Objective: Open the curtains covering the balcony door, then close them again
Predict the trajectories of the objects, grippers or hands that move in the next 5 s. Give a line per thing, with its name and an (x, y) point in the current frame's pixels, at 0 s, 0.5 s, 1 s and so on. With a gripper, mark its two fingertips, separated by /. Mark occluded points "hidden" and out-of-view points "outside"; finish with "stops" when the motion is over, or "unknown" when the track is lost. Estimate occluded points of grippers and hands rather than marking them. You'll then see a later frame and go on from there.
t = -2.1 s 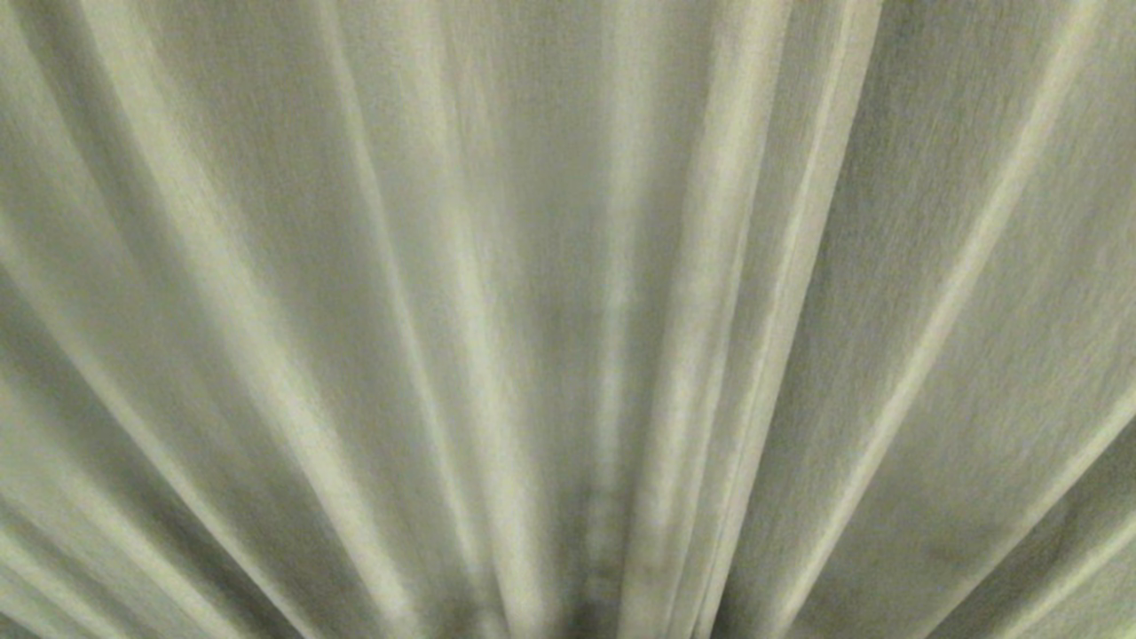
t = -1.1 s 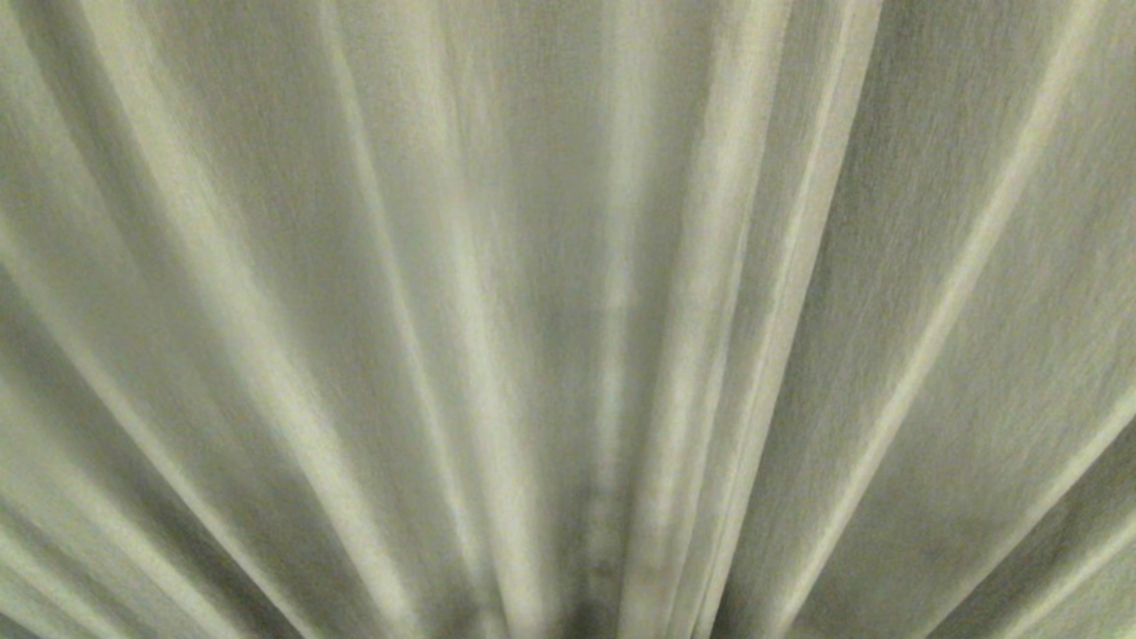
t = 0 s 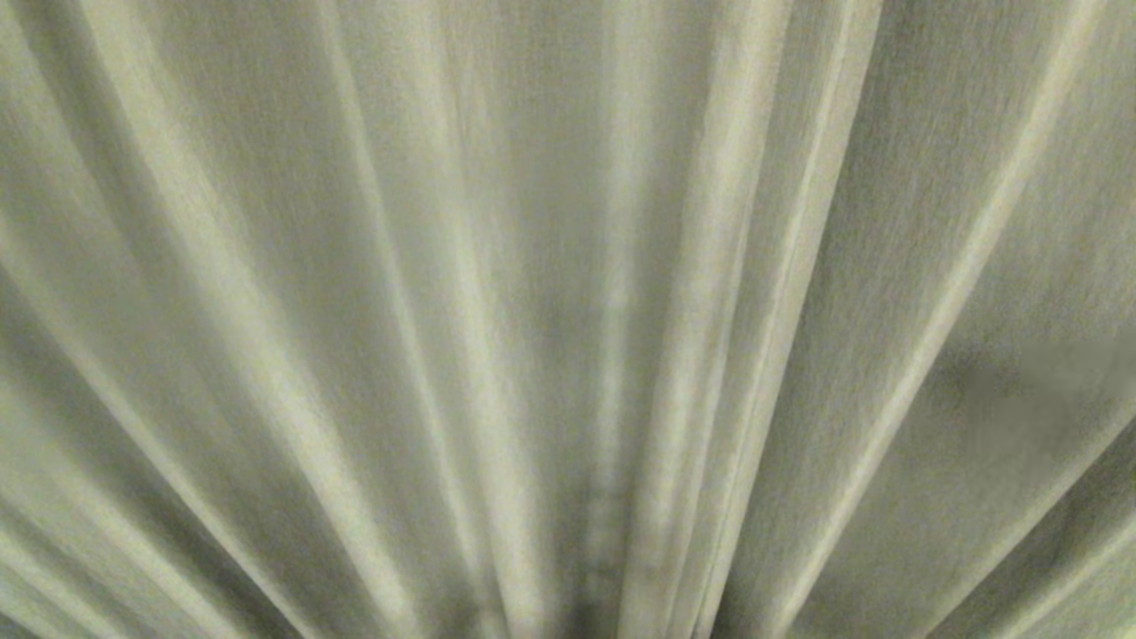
robot's right gripper: outside outside (1011, 183)/(1012, 182) (921, 164)/(922, 163) (870, 168)/(896, 147) (812, 123)/(851, 106) (766, 87)/(809, 89) (738, 44)/(792, 52) (737, 47)/(826, 41) (744, 21)/(842, 21) (744, 17)/(842, 17)

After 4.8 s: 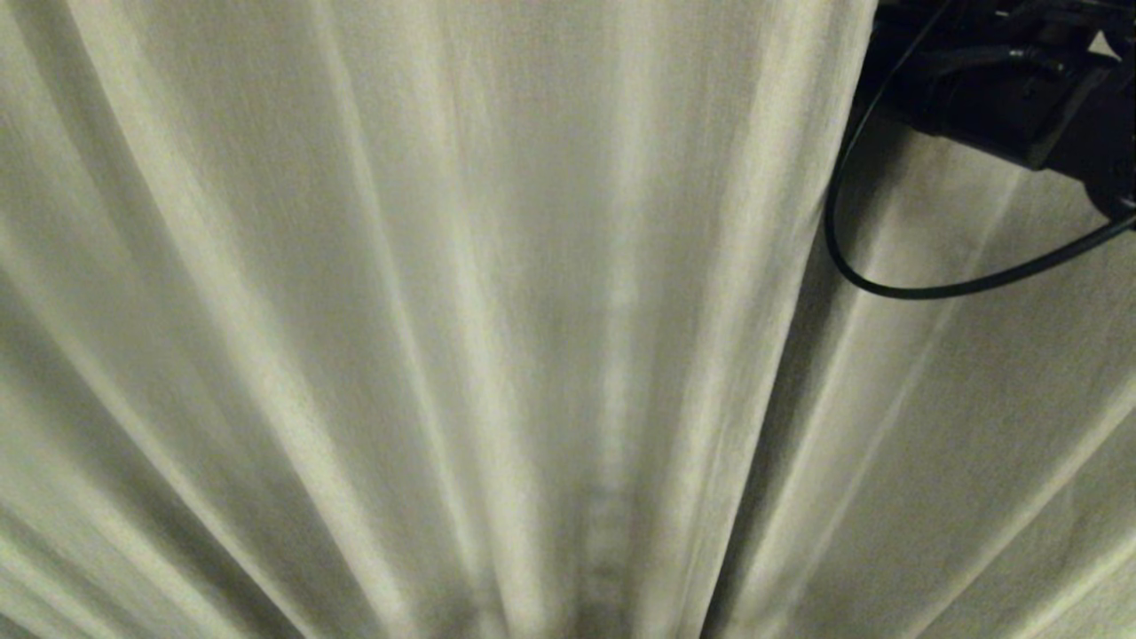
beige heavy curtain: (955, 344) (955, 344) (955, 345) (959, 346) (960, 347) (968, 353) (984, 367) (1007, 397) (1022, 446) (1026, 479) (1028, 501)
robot's right gripper: (743, 18)/(841, 18) (743, 21)/(843, 18) (764, 23)/(820, 21) (786, 14)/(790, 14) outside outside outside outside outside stops

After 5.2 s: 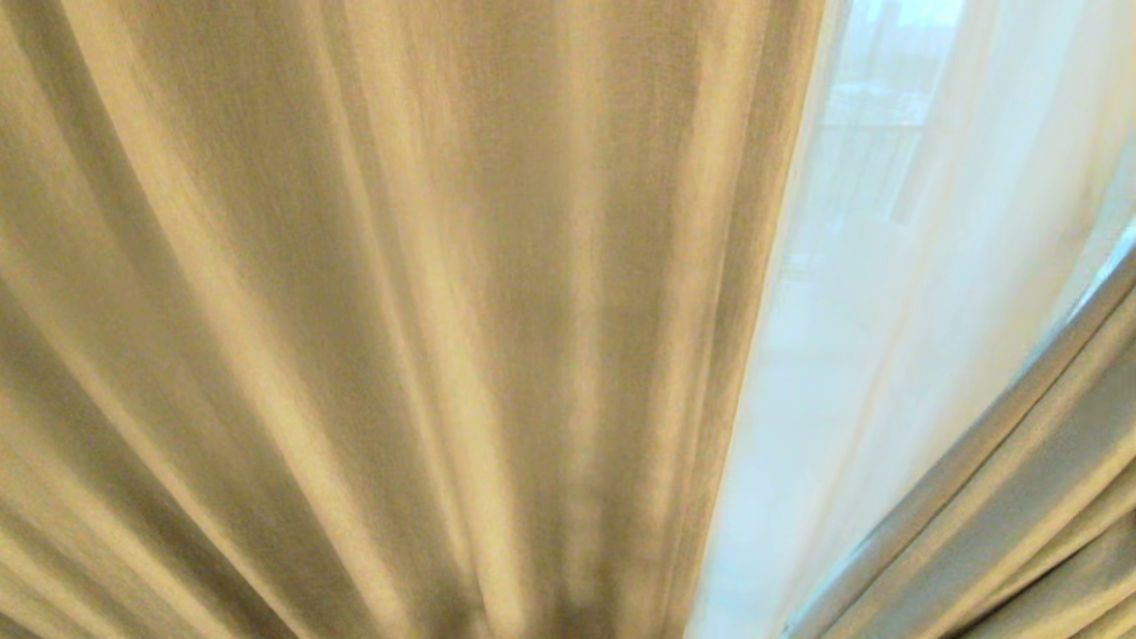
beige heavy curtain: (1029, 509) (1041, 539) (1058, 552) (1058, 554) (1048, 537) (1040, 517) (1038, 520) (1065, 564) (1095, 602) (1122, 627) (1117, 623)
beige heavy curtain: (380, 309) (335, 313) (273, 325) (220, 341) (178, 370) (142, 403) (115, 453) (105, 490) (93, 514) (84, 536) (78, 553)

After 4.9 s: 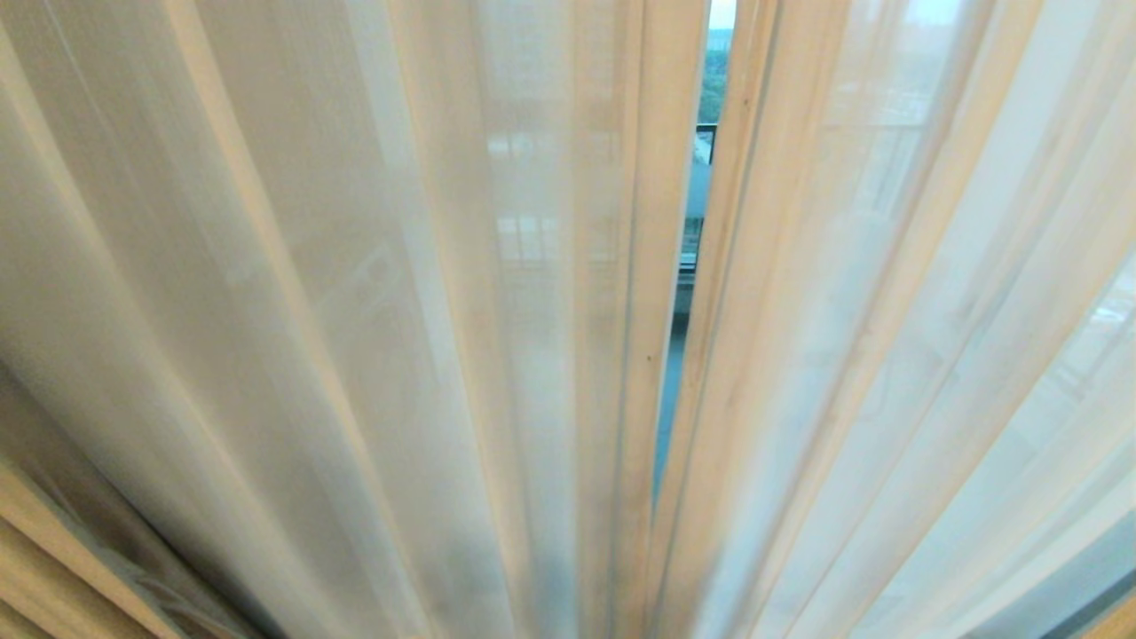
beige heavy curtain: (80, 550) (73, 560) (68, 573) (62, 582) (56, 589) (49, 597) (41, 603) (47, 596) stops

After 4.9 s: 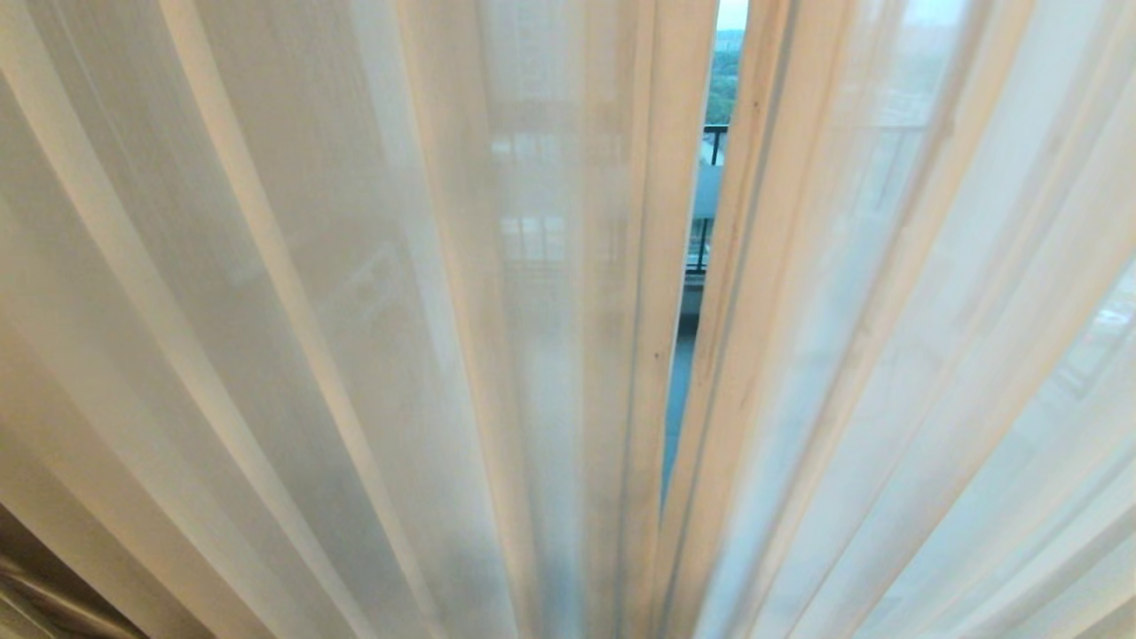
sheer white curtain: (348, 307) (318, 310) (311, 311) stops
robot's left gripper: outside outside outside outside outside outside outside outside (139, 352)/(140, 356) (344, 258)/(356, 268) (382, 204)/(447, 223)

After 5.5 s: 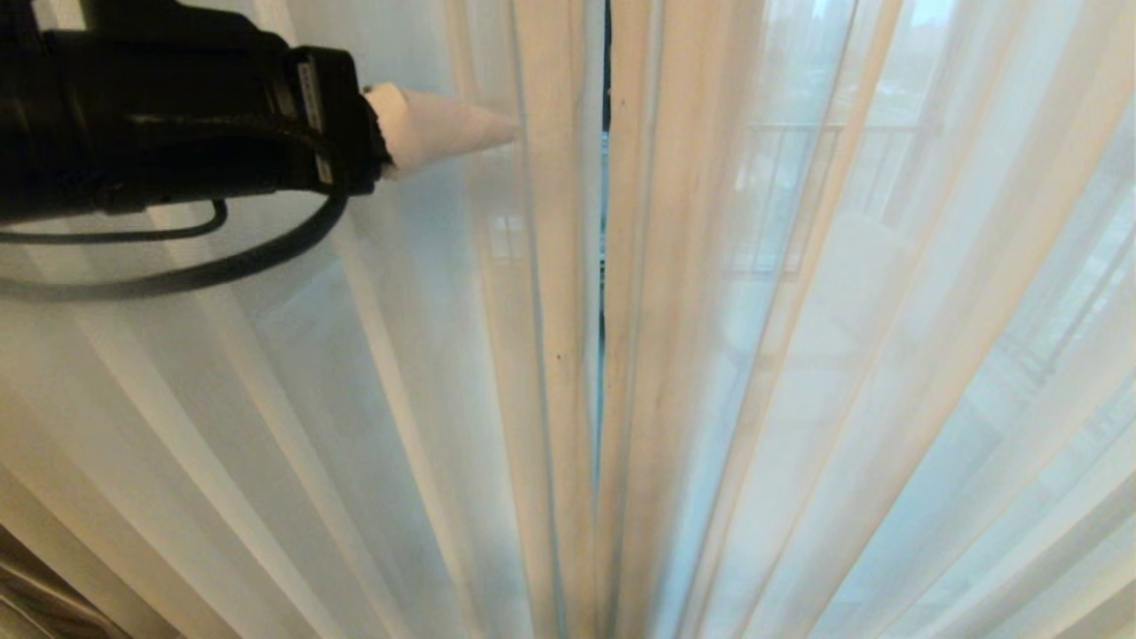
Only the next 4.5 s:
sheer white curtain: (305, 312) (305, 312) (306, 312) (308, 312) (308, 313) (305, 314) (302, 315) (289, 319) (256, 328) (222, 338)
robot's left gripper: (415, 122)/(512, 123) (452, 88)/(559, 80) (473, 54)/(584, 42) (485, 60)/(594, 52) (501, 83)/(605, 78) (517, 88)/(595, 85) (540, 83)/(544, 83) (499, 54)/(503, 53) (404, 33)/(408, 33) (237, 40)/(242, 40)

